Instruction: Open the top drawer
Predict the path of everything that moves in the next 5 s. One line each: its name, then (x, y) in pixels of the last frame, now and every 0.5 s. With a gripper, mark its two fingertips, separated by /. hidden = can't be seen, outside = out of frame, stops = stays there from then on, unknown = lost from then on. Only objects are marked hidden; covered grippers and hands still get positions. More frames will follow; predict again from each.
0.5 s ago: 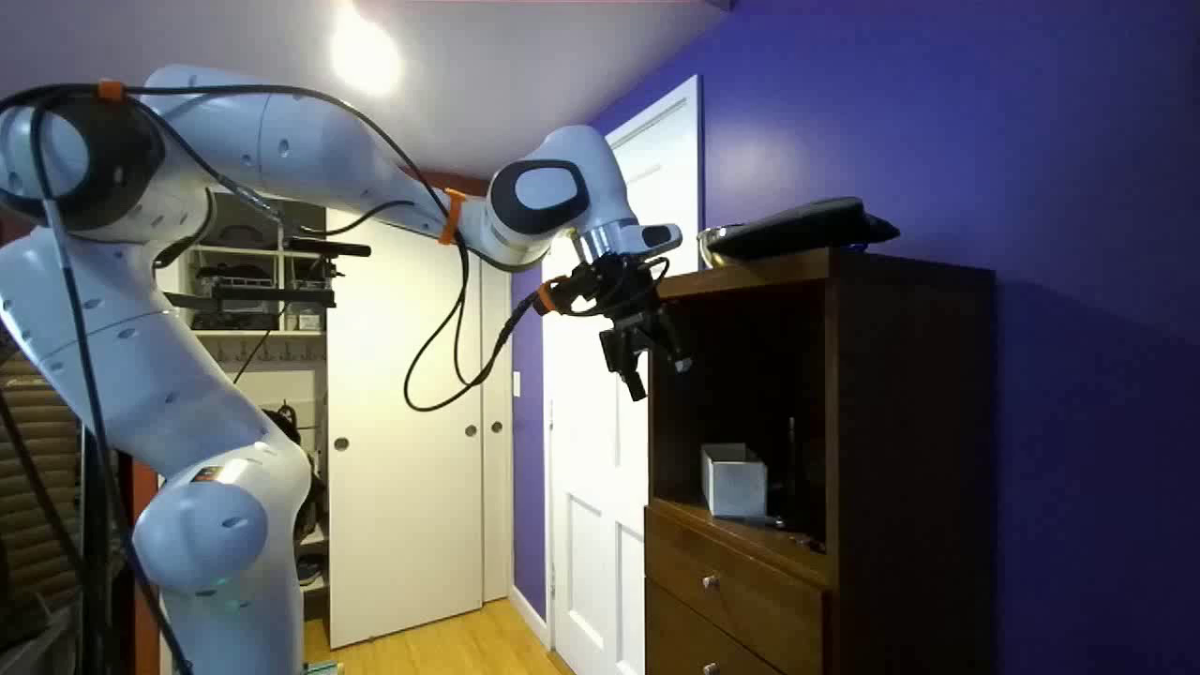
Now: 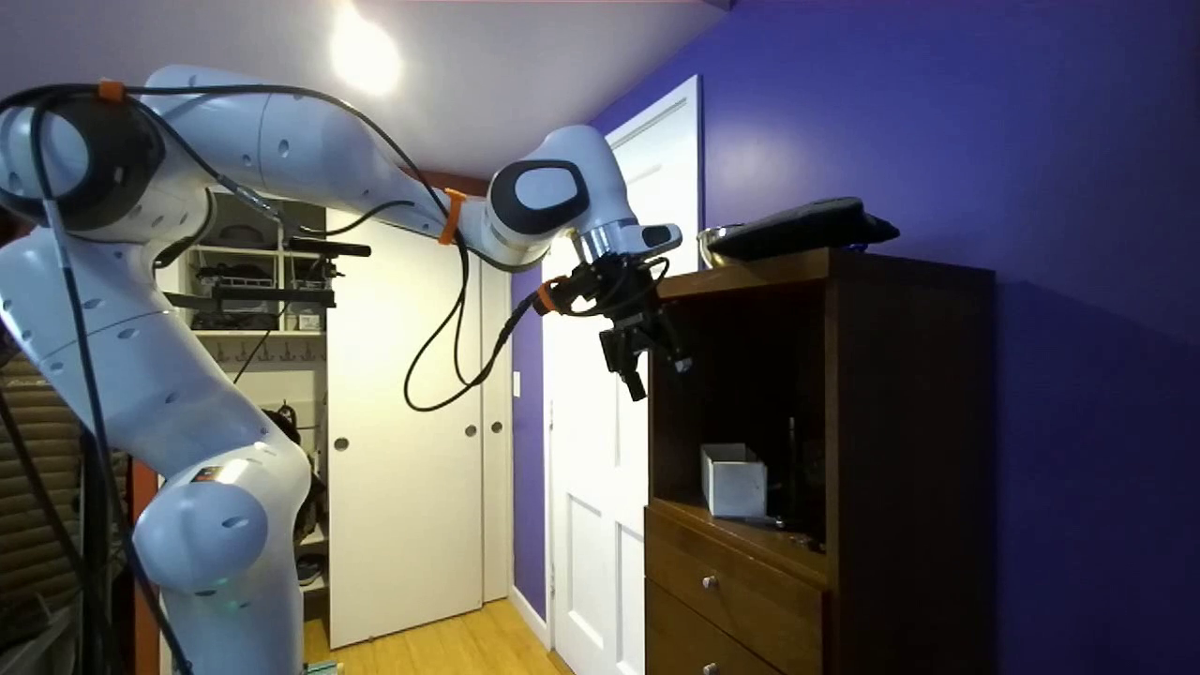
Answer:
brown wooden drawer with silver knob: (727, 589) (727, 589) (727, 589) (727, 589) (727, 589) (727, 589) (727, 589) (726, 589) (701, 600) stops
gripper: (687, 391)/(644, 400) (655, 480)/(619, 468) (645, 558)/(613, 534) (663, 571)/(628, 548) (689, 611)/(653, 584) (703, 598)/(674, 578) (710, 595)/(689, 580) (705, 594)/(698, 589) (652, 609)/(638, 598) (629, 563)/(601, 544) (678, 519)/(641, 506)

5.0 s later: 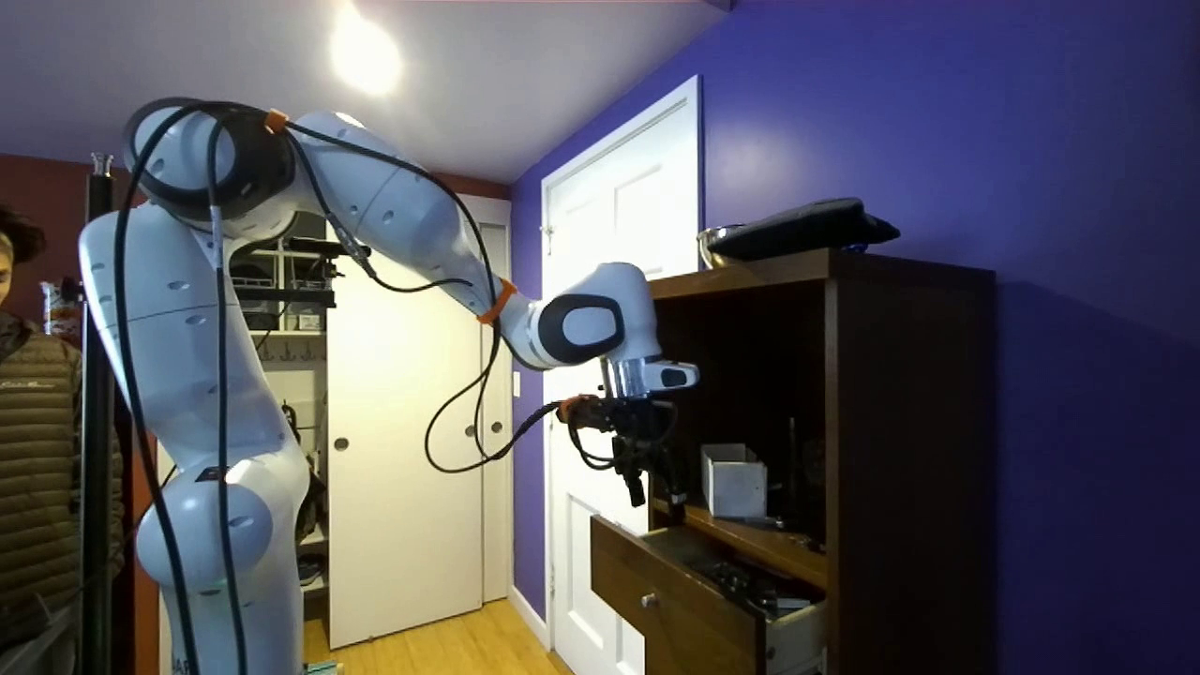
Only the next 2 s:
brown wooden drawer with silver knob: (696, 604) (685, 605) (674, 606) (665, 608) (662, 609)
gripper: (678, 519)/(641, 506) (689, 567)/(652, 546) (643, 582)/(610, 554) (596, 587)/(568, 555) (614, 548)/(583, 522)

